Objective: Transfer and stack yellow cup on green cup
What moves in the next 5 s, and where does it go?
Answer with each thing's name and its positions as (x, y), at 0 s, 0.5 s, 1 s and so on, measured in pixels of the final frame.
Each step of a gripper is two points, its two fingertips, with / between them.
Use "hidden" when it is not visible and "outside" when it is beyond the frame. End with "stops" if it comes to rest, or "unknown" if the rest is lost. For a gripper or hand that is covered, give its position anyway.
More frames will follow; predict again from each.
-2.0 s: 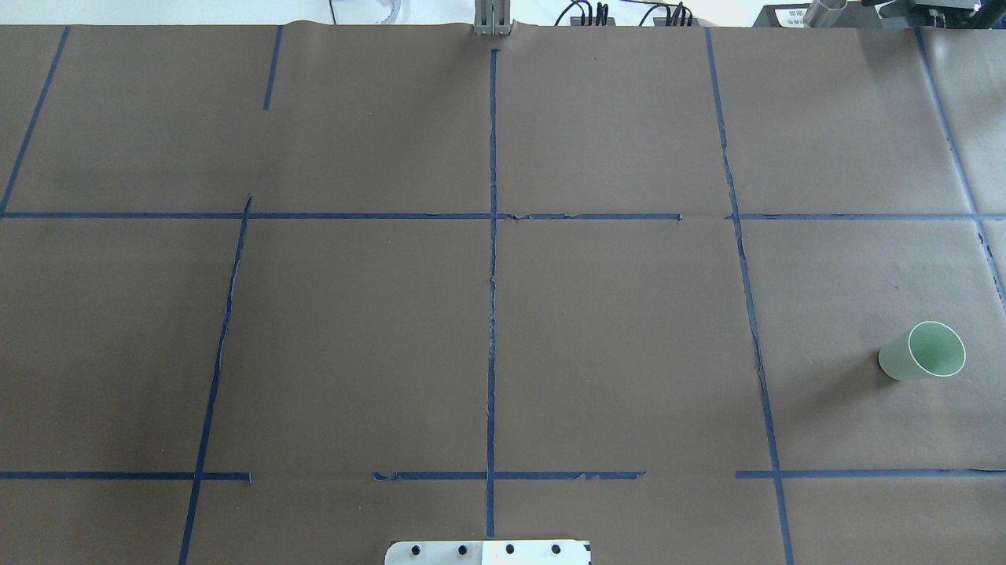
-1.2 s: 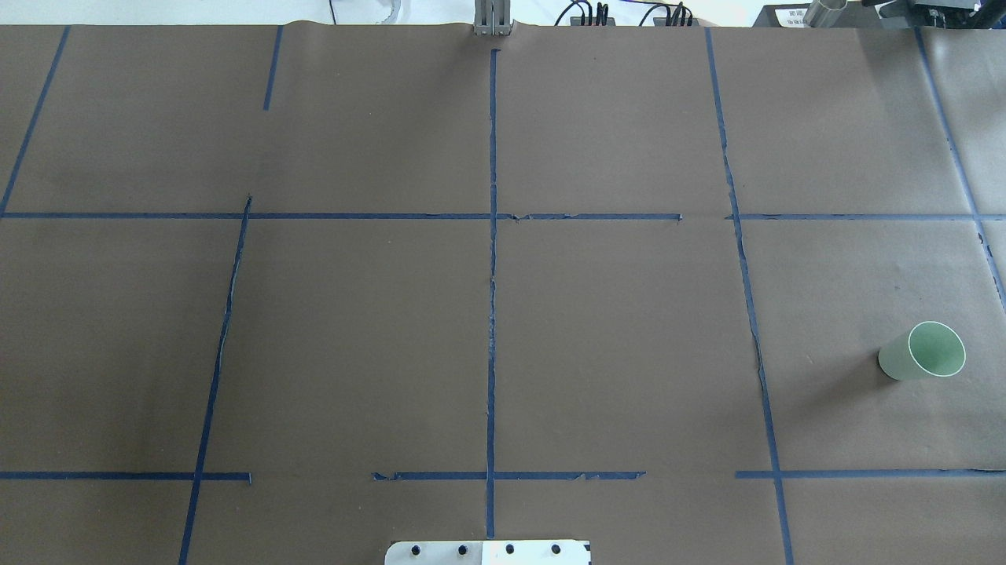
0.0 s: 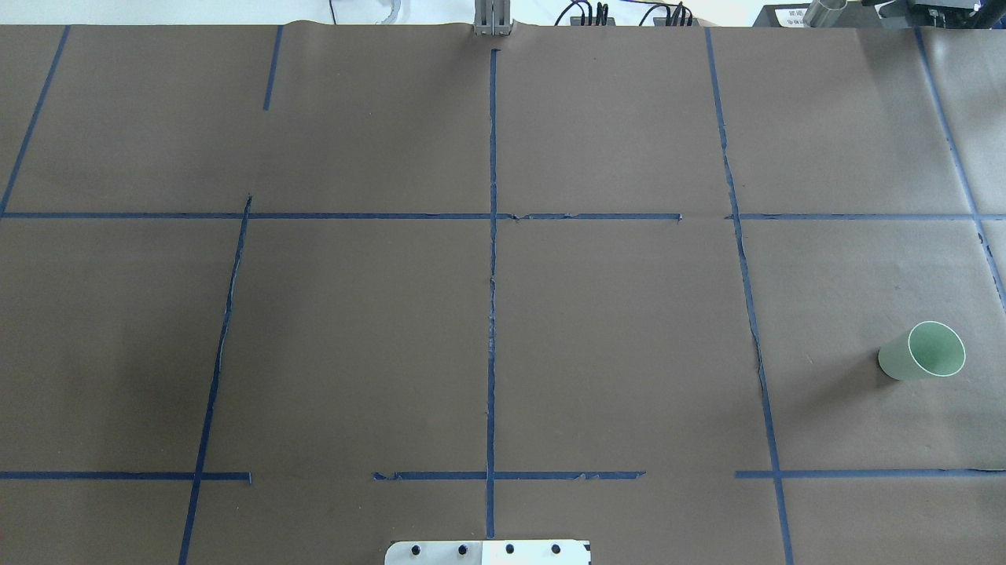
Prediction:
robot's left gripper: outside/(8, 259) outside/(50, 298) outside/(6, 335) outside outside outside outside outside outside outside outside/(28, 186)
robot's right gripper: outside outside outside outside outside outside outside (1004, 301)/outside (992, 294)/outside (977, 283)/outside (953, 263)/(996, 248)

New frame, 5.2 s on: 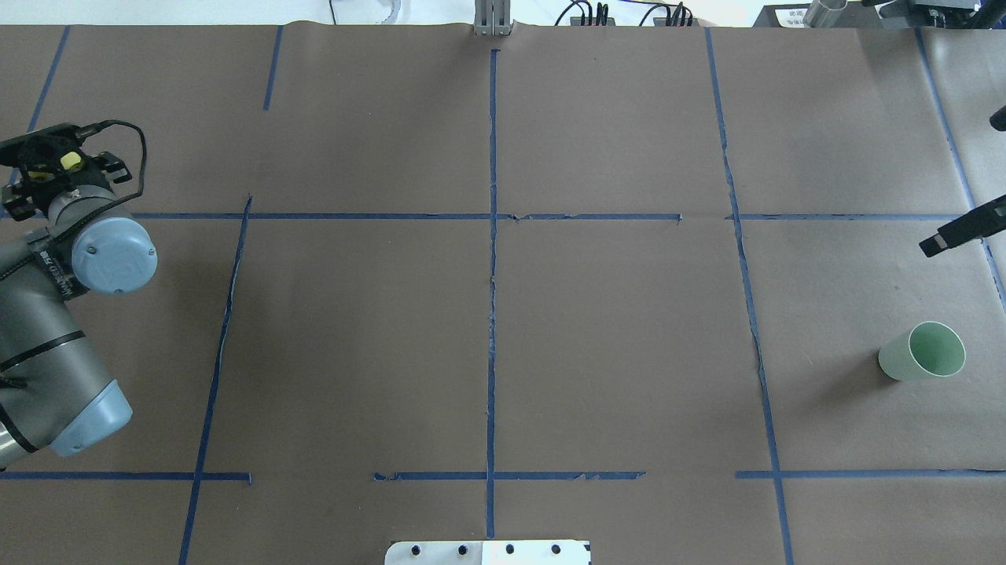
yellow cup: (64, 155) (157, 107) (303, 132) (385, 187) (434, 246) (451, 281) (462, 298) (471, 309) (477, 315) stops
robot's left gripper: (33, 174)/(81, 158) (154, 119)/(202, 117) (295, 138)/(339, 148) (390, 195)/(429, 217) (430, 239)/(465, 268) (446, 269)/(480, 299) (459, 288)/(494, 318) (464, 294)/(500, 323) (471, 295)/(508, 324) (471, 297)/(508, 328) (473, 303)/(509, 333)
robot's right gripper: (927, 251)/(972, 235) (814, 222)/(865, 212) (675, 227)/(732, 223) (580, 225)/(643, 227) (542, 238)/(606, 242) (509, 251)/(575, 258) (493, 275)/(559, 284) (481, 301)/(547, 309) (471, 307)/(536, 313) (470, 309)/(531, 310) (481, 317)/(512, 317)

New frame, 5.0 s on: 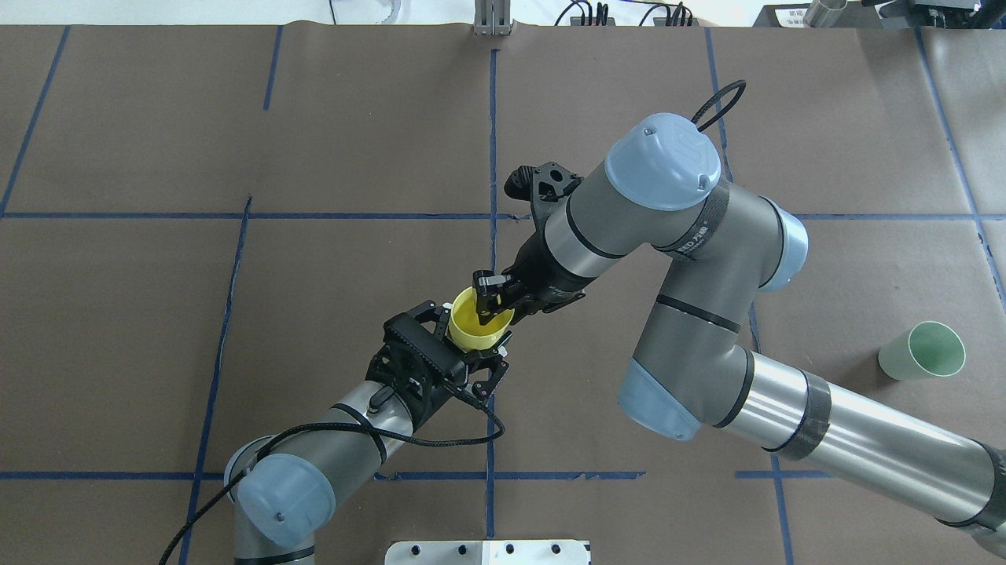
yellow cup: (479, 319) (479, 319) (479, 317) (483, 313) (516, 297) (603, 276) (731, 285) (859, 293) (953, 303) (962, 317) (947, 339)
robot's left gripper: (473, 303)/(509, 333) (473, 303)/(510, 334) (465, 298)/(516, 343) (466, 297)/(516, 342) (468, 296)/(519, 341) (488, 290)/(543, 333) (490, 293)/(548, 326) (472, 287)/(529, 304) (460, 286)/(515, 294) stops
robot's right gripper: (482, 318)/(510, 317) (489, 323)/(499, 322) (494, 321)/(499, 321) (500, 316)/(503, 317) (533, 306)/(537, 307) (612, 264)/(615, 265) (737, 234)/(740, 235) (894, 268)/(897, 269) (984, 315)/(988, 316) (995, 329)/(998, 330) (991, 331)/(997, 332)

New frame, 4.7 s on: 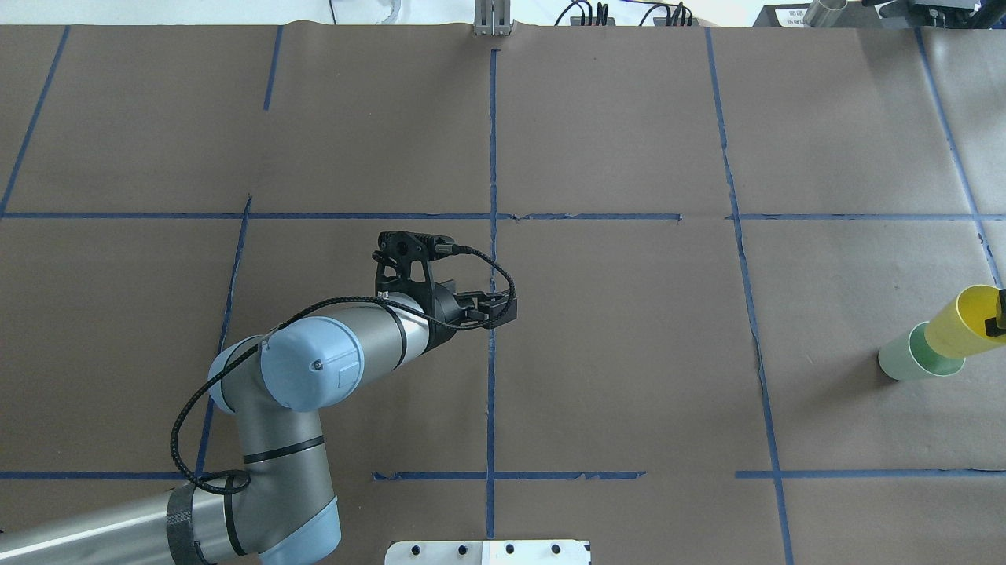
yellow cup: (965, 322) (942, 343) stops
robot's left gripper: (458, 286)/(513, 295) (458, 287)/(513, 295) (445, 285)/(500, 293) (357, 257)/(410, 259) (224, 229)/(277, 239) (57, 203)/(110, 219) outside outside outside outside outside
robot's right gripper: (994, 331)/(997, 331) (984, 331)/(999, 333) (961, 321)/outside (947, 278)/outside (980, 247)/outside outside outside outside outside outside outside

